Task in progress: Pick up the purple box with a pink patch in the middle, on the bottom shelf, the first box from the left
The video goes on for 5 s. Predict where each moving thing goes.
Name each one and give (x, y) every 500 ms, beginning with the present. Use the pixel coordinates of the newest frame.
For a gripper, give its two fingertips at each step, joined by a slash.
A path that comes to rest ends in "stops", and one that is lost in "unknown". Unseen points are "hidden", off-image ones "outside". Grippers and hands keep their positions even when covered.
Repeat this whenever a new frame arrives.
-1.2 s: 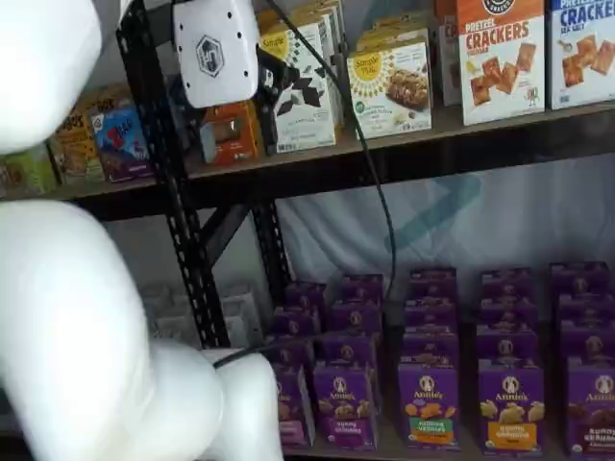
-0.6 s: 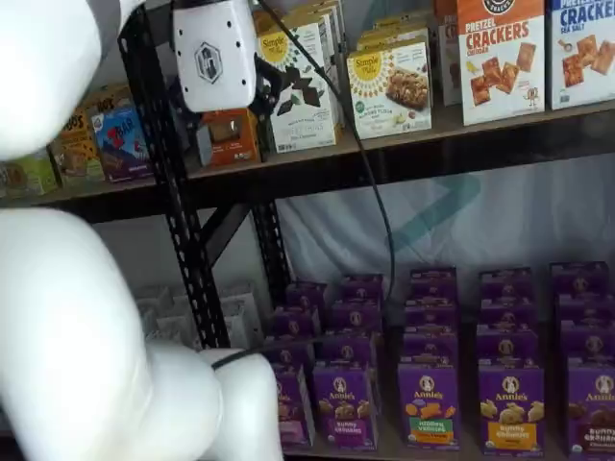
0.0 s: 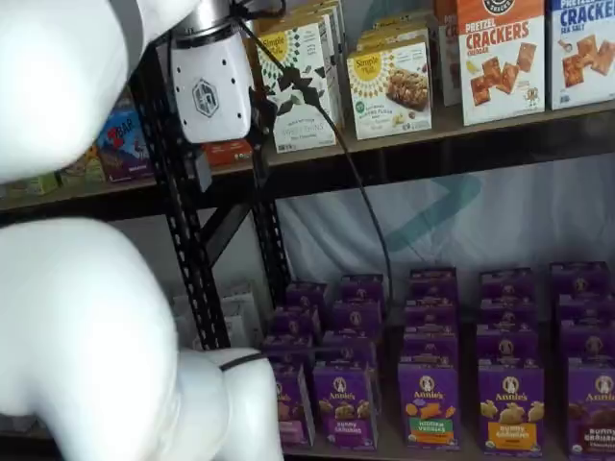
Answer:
gripper: (207, 182)/(259, 179) (212, 210)/(262, 209) (224, 247)/(271, 246) (239, 280)/(283, 277) (247, 299)/(289, 297) (248, 319)/(289, 320) (251, 336)/(290, 338) (254, 340)/(292, 342) (255, 349)/(291, 350) (257, 355)/(291, 356) (261, 354)/(293, 354)

